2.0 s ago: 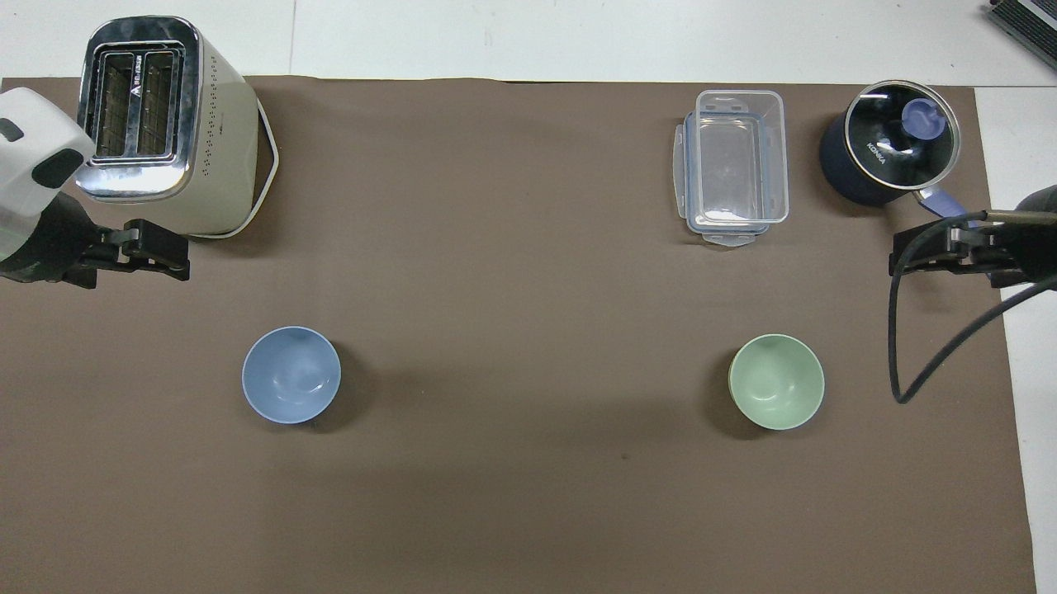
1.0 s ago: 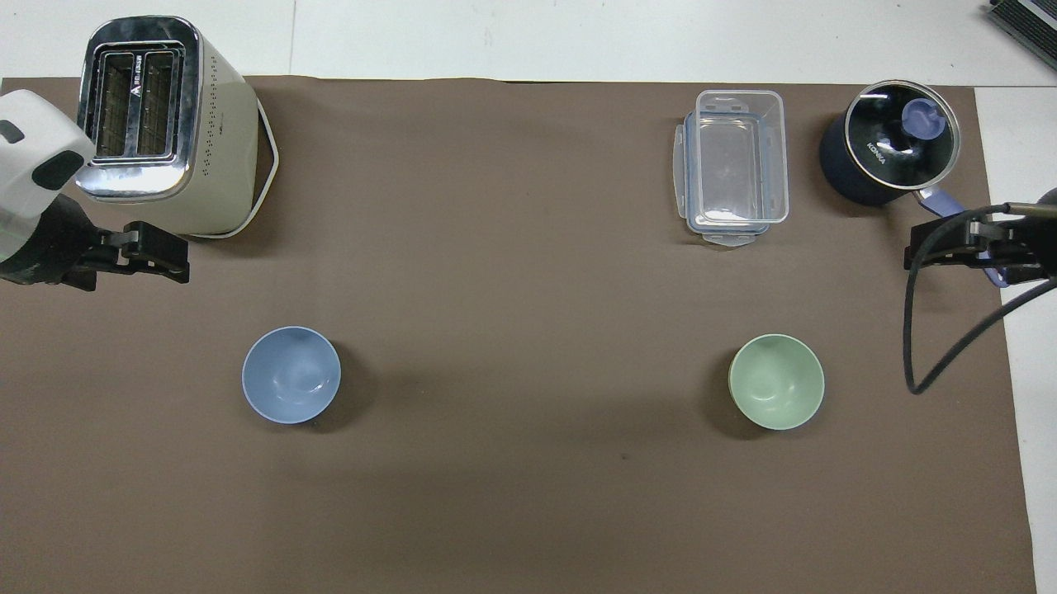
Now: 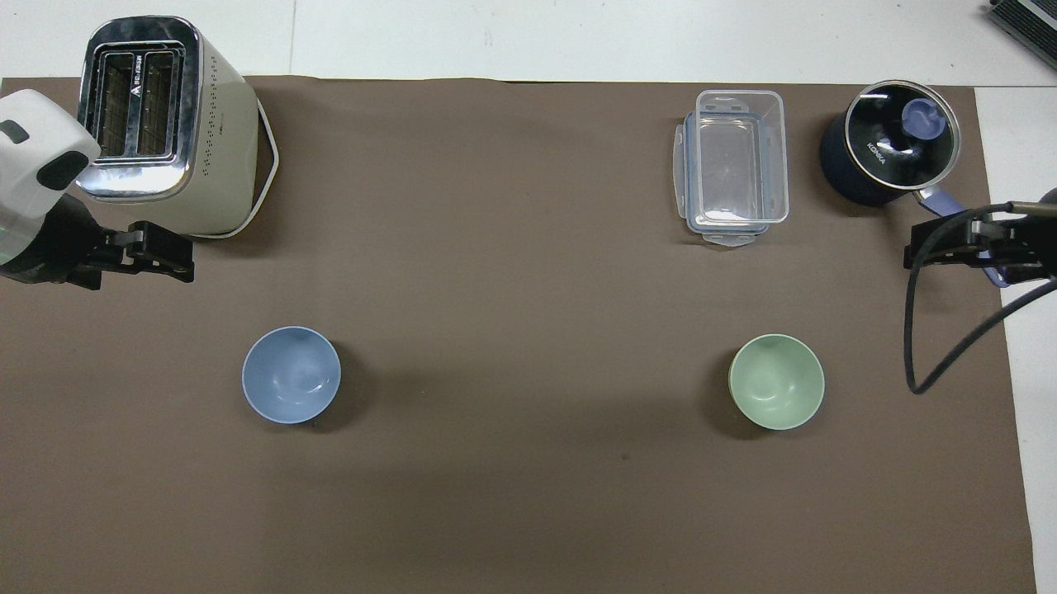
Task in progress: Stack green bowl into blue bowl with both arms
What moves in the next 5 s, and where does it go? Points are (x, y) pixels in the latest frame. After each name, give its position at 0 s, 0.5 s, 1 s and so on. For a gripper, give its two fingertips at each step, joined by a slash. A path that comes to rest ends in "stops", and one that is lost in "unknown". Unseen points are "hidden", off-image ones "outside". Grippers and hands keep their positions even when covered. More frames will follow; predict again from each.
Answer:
blue bowl: (291, 375) (291, 375) (291, 375) (291, 375) (291, 375) (291, 375) (291, 375) (291, 375) (293, 380) (287, 372) (316, 372)
robot's left gripper: (181, 270)/(94, 278) (193, 268)/(110, 277) (206, 278)/(127, 285) (216, 287)/(142, 290) (253, 310)/(189, 309) (296, 338)/(238, 335) (270, 351)/(211, 342) (277, 374)/(230, 367) (257, 371)/(254, 371) (248, 361)/(244, 360) (322, 374)/(319, 373)

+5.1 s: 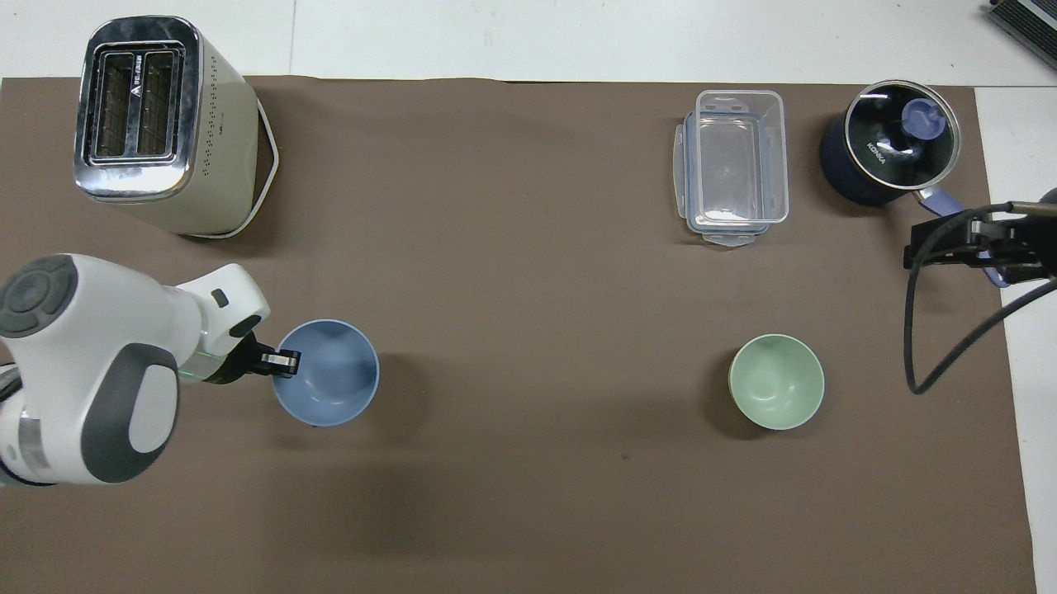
blue bowl: (325, 373) (456, 412) (476, 413) stops
robot's left gripper: (345, 378)/(342, 378) (424, 401)/(421, 401) (435, 394)/(406, 393) (355, 316)/(292, 318) (209, 285)/(134, 281) (152, 282)/(63, 275) stops
robot's right gripper: (1009, 270)/(912, 257) (1009, 270)/(912, 257) (1012, 270)/(915, 256) (1016, 270)/(919, 256) (1016, 270)/(919, 256) (1011, 270)/(915, 256) (1006, 273)/(911, 259) (950, 303)/(867, 294) (881, 342)/(814, 337) (849, 369)/(790, 369) (838, 372)/(793, 373)

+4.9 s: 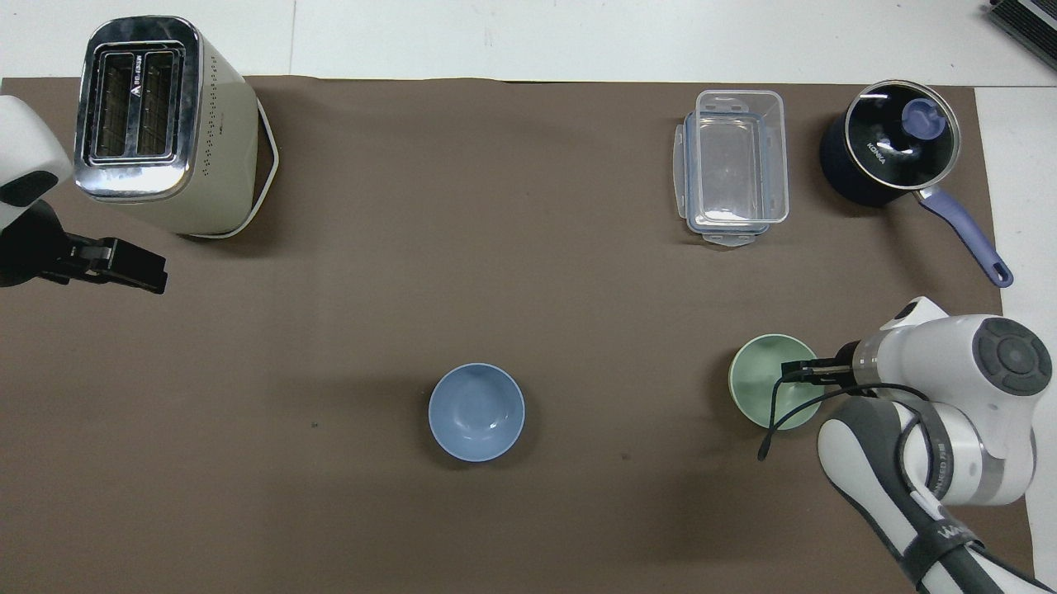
green bowl: (776, 381) (776, 381) (761, 377) (649, 397) (557, 419) (493, 420) (471, 412) stops
robot's right gripper: (843, 372)/(790, 372) (818, 372)/(811, 373) (794, 377)/(791, 377) (692, 391)/(688, 391) (607, 413)/(603, 414) (528, 415)/(525, 415) (520, 411)/(516, 411) (523, 409)/(520, 409) (539, 405)/(511, 405) (672, 360)/(607, 357) (915, 301)/(835, 293)

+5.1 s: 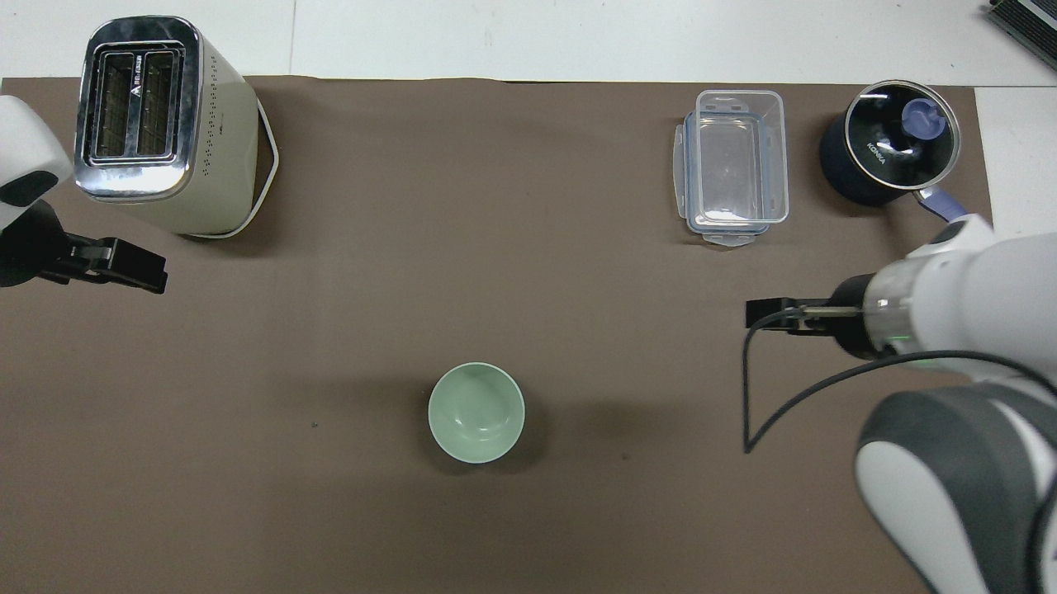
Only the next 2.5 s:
robot's right gripper: (959, 281)/(870, 273) (1018, 242)/(918, 233) (1024, 251)/(923, 242) (1024, 273)/(925, 262) (1016, 290)/(918, 279) (1005, 289)/(908, 278)

